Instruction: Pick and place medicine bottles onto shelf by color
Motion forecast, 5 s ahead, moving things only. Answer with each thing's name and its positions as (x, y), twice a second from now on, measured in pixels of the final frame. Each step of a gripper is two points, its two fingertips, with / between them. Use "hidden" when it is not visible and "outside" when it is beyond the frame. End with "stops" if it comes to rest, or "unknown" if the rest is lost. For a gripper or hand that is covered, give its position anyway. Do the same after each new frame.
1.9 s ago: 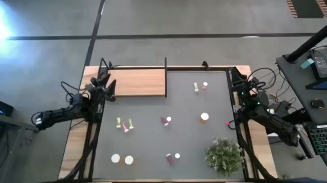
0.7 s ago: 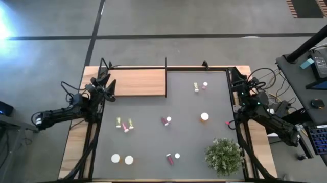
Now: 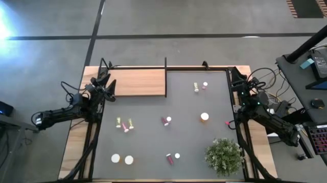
robot's left gripper: (114, 75)/(119, 81) (114, 75)/(119, 81) (114, 75)/(119, 81) (114, 75)/(119, 81) (114, 75)/(119, 81) (109, 73)/(115, 77) (110, 64)/(117, 69) (116, 74)/(124, 76) (116, 97)/(125, 97) (125, 112)/(134, 111) (128, 120)/(137, 118)

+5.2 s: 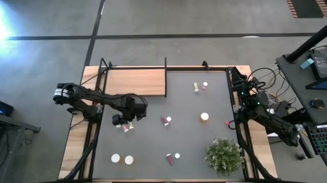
yellow medicine bottle with white cap: (131, 124) (131, 124) (131, 124) (131, 124) (131, 124) (131, 124) (131, 124) (131, 124) (132, 124) (132, 124) (156, 121)
robot's left gripper: (129, 123)/(137, 121) (129, 126)/(137, 123) (127, 126)/(135, 123) (127, 125)/(135, 123) (128, 128)/(136, 126) (127, 129)/(135, 127) (129, 129)/(135, 127) (130, 129)/(134, 128) (131, 128)/(134, 127) (135, 128)/(138, 128) (148, 126)/(151, 126)

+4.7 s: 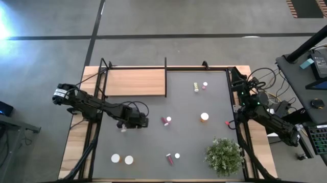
yellow medicine bottle with white cap: hidden (156, 121) (166, 115) (168, 114) (169, 115) (169, 118) (170, 120) (170, 121) (170, 120) (169, 116) (166, 114)
robot's left gripper: (138, 127)/(141, 127) (156, 126)/(159, 126) (167, 120)/(168, 120) (170, 118)/(170, 118) (169, 122)/(170, 122) (169, 123)/(169, 124) (171, 125)/(171, 125) (169, 128)/(169, 127) (169, 126)/(169, 125) (169, 121)/(169, 119) (164, 123)/(165, 121)
robot's right gripper: (227, 69)/(229, 67) (227, 69)/(229, 67) (227, 69)/(229, 67) (232, 66)/(232, 67) (223, 73)/(220, 73) (211, 85)/(209, 86) (216, 80)/(214, 79) (211, 81)/(211, 77) (200, 89)/(199, 81) (196, 94)/(195, 86) (185, 101)/(183, 94)

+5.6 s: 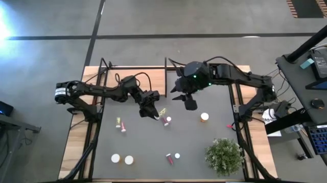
yellow medicine bottle with white cap: (161, 114) (162, 106) (163, 99) (163, 99) (162, 98) (162, 98) (162, 97) (164, 97) (167, 96) (169, 95) (170, 96)
robot's left gripper: (158, 119)/(158, 117) (162, 107)/(161, 105) (162, 105)/(160, 103) (162, 104)/(160, 103) (162, 105)/(159, 104) (162, 104)/(159, 104) (161, 103)/(158, 102) (163, 101)/(159, 101) (167, 96)/(163, 96) (168, 97)/(165, 97) (167, 100)/(162, 99)
robot's right gripper: (173, 99)/(171, 92) (171, 99)/(169, 93) (170, 95)/(169, 89) (169, 98)/(168, 88) (165, 100)/(162, 90) (164, 101)/(161, 93) (164, 100)/(162, 94) (164, 100)/(163, 97) (169, 98)/(168, 95) stops

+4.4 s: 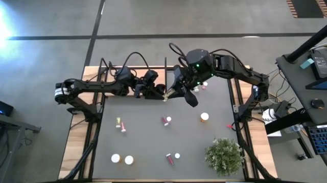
yellow medicine bottle with white cap: (169, 95) (169, 97) (175, 91) (180, 84) (185, 77) (170, 75) (160, 77) (154, 78) stops
robot's left gripper: (167, 96)/(164, 97) (167, 100)/(162, 100) (167, 95)/(162, 95) (177, 80)/(173, 81) (159, 59)/(160, 68) (151, 67)/(153, 78) (151, 72)/(153, 83) (151, 71)/(153, 83) (151, 73)/(152, 81) stops
robot's right gripper: (169, 98)/(168, 95) (170, 99)/(168, 96) (177, 92)/(176, 88) (189, 74)/(190, 71) (188, 77)/(189, 74) (167, 77)/(168, 75) (160, 78)/(160, 77) (153, 78)/(153, 77) (153, 78)/(153, 77) (153, 78)/(153, 77) (159, 80)/(158, 78)

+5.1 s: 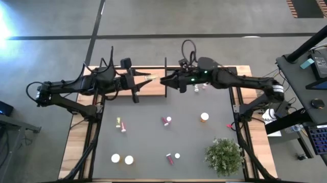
yellow medicine bottle with white cap: (152, 77) (143, 74) hidden hidden hidden hidden hidden hidden hidden hidden hidden
robot's left gripper: (150, 74)/(151, 78) (142, 71)/(143, 75) (133, 80)/(134, 82) (122, 76)/(124, 78) (118, 73)/(119, 75) (117, 72)/(118, 75) stops
robot's right gripper: (163, 81)/(163, 78) (184, 74)/(188, 71) (186, 73)/(190, 69) (189, 66)/(194, 62) (191, 62)/(196, 59) stops

